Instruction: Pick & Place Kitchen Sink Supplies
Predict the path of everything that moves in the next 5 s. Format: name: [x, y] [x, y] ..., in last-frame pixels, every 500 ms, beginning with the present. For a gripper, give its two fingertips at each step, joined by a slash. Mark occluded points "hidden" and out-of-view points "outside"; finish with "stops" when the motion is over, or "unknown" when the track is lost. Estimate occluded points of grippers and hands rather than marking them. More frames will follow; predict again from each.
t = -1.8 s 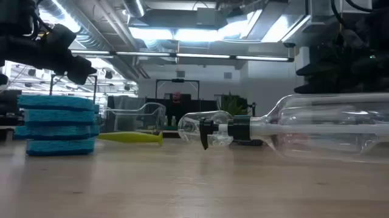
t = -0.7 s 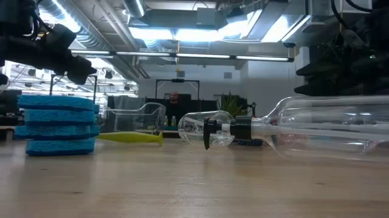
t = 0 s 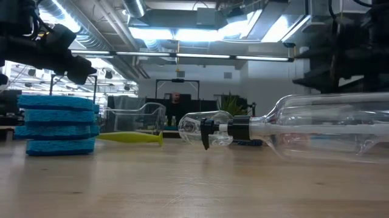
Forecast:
red dish brush: [281, 137] [281, 137] [281, 137] [281, 137] [281, 137] [281, 137] [281, 137] [281, 137] [279, 130] [272, 94] [265, 56]
robot's right gripper: [296, 52]/[296, 76] [293, 7]/[287, 26] [258, 9]/[262, 22] [272, 18]/[285, 30] [269, 63]/[285, 65] [263, 107]/[279, 106] [268, 127]/[284, 125] [269, 132]/[278, 132] [271, 125]/[274, 125] [272, 89]/[274, 90] [262, 37]/[264, 40]

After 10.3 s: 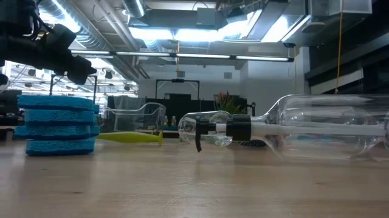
clear soap dispenser bottle: [208, 128] [208, 128] [208, 128] [208, 128] [208, 128] [208, 128] [202, 128] [195, 127] [193, 127] [188, 127] [188, 127]
robot's right gripper: outside outside outside [263, 42]/[256, 34] [271, 100]/[261, 93] [274, 132]/[264, 125] [263, 129]/[260, 127] [252, 115]/[252, 115] [255, 114]/[253, 113] [256, 117]/[248, 113] [258, 124]/[251, 121]

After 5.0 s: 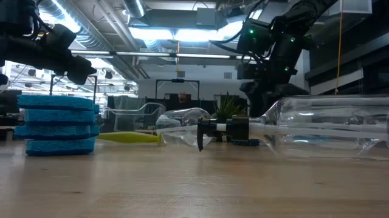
red bottle brush: hidden [250, 128] [240, 125] [226, 99] [218, 48] [221, 15] hidden hidden hidden hidden hidden
robot's right gripper: [258, 124]/[251, 121] [251, 132]/[245, 128] [238, 124]/[236, 122] [219, 95]/[219, 95] [185, 17]/[187, 20] outside outside outside outside outside outside

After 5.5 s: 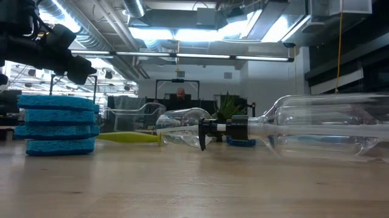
blue dish brush: [275, 140] [275, 140] [275, 140] [275, 140] [275, 140] [275, 140] [274, 135] [285, 104] [314, 48] [338, 3] [343, 3]
robot's right gripper: outside outside outside/[250, 2] [241, 46]/[244, 51] [269, 107]/[270, 106] [280, 138]/[275, 132] [278, 142]/[277, 141] [259, 111]/[259, 112] [260, 20]/[259, 23] outside outside

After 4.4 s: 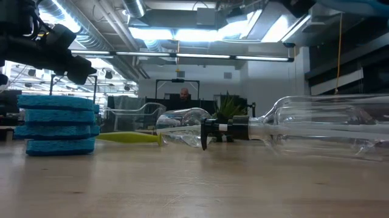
blue dish brush: [337, 2] [342, 3] [346, 4] hidden hidden hidden hidden hidden hidden hidden hidden
robot's right gripper: outside outside outside outside outside outside outside outside outside outside [308, 19]/[291, 43]

